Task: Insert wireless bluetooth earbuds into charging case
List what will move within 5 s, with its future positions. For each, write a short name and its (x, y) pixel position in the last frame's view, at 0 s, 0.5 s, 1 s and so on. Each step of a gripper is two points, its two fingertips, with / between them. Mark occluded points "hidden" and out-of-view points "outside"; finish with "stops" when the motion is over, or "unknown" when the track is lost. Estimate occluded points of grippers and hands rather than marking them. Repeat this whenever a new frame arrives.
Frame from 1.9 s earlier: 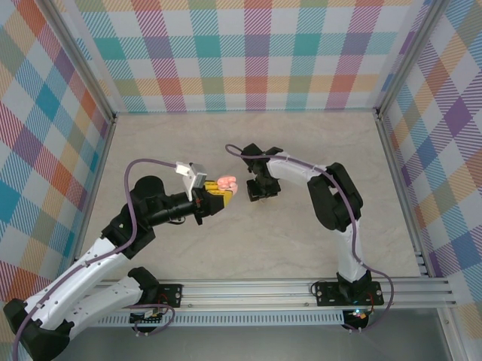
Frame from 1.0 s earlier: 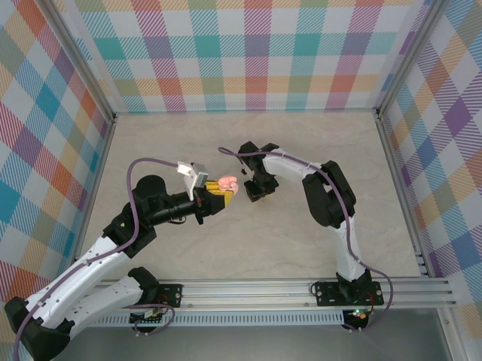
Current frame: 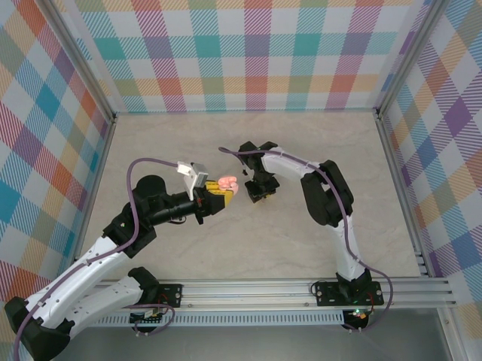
pink round charging case: (228, 185) (228, 185) (229, 185) (230, 185) (230, 185) (231, 185) (235, 186) (239, 186) (243, 186) (250, 185) (258, 177)
pink wireless earbud: (271, 197) (272, 197) (273, 197) (273, 197) (273, 196) hidden hidden hidden hidden hidden (272, 173)
robot's left gripper: (227, 188)/(230, 192) (227, 188)/(230, 192) (229, 187)/(231, 191) (229, 187)/(232, 191) (229, 187)/(232, 191) (229, 187)/(232, 191) (229, 187)/(232, 191) (235, 188)/(238, 191) (241, 190)/(245, 192) (250, 187)/(252, 190) (257, 180)/(260, 184)
robot's right gripper: (259, 198)/(266, 195) (263, 195)/(267, 194) (274, 193)/(281, 192) (273, 191)/(282, 188) (273, 192)/(280, 189) (274, 194)/(281, 191) (276, 192)/(281, 191) (280, 193)/(285, 193) (278, 183)/(282, 184) (279, 163)/(282, 164) (276, 161)/(279, 160)

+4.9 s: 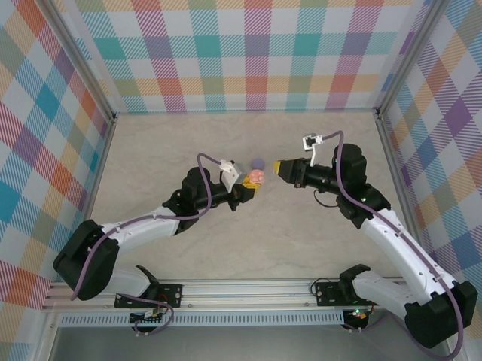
robot's left gripper: (256, 180)/(259, 184) (264, 178)/(267, 183) stops
robot's right gripper: (277, 161)/(280, 160) (269, 164)/(272, 163) (268, 165)/(271, 163) (268, 164)/(272, 162) (267, 165)/(271, 163) (267, 165)/(271, 163) (268, 165)/(272, 163) (268, 166)/(272, 164) (267, 169)/(271, 167) stops

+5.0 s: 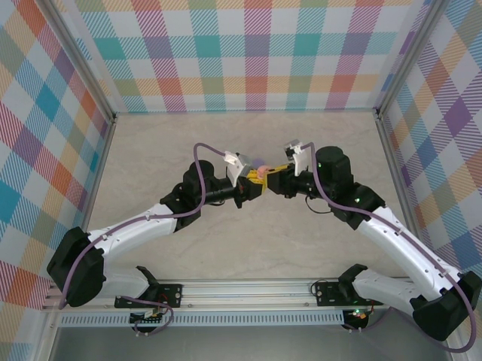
robot's right gripper: (265, 172)/(271, 169) (264, 175)/(271, 171) (269, 172)/(279, 167) (276, 173)/(281, 172) (272, 176)/(276, 174) (272, 176)/(276, 174) (276, 173)/(280, 171) (271, 174)/(275, 173) (269, 176)/(272, 174) (284, 168)/(289, 167) (279, 168)/(280, 168)

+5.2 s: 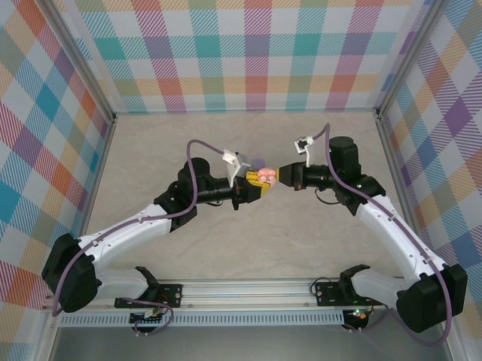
pink round charging case: (267, 178) (270, 178) (271, 180) (249, 173) hidden hidden (245, 190) stops
robot's left gripper: (266, 179)/(268, 184) (269, 180)/(271, 185) (269, 178)/(271, 182) (246, 173)/(250, 174) (232, 185)/(236, 184) (241, 191)/(246, 190) (231, 189)/(247, 187) (199, 169)/(222, 171) (165, 173)/(192, 177) (154, 180)/(180, 180) (156, 178)/(182, 180)
robot's right gripper: (275, 169)/(276, 169) (276, 170)/(277, 170) (279, 171)/(281, 170) (289, 177)/(292, 177) (292, 183)/(296, 184) (293, 184)/(297, 185) (295, 184)/(304, 185) (313, 183)/(329, 183) (324, 186)/(343, 186) (326, 182)/(346, 183) (329, 172)/(350, 174)

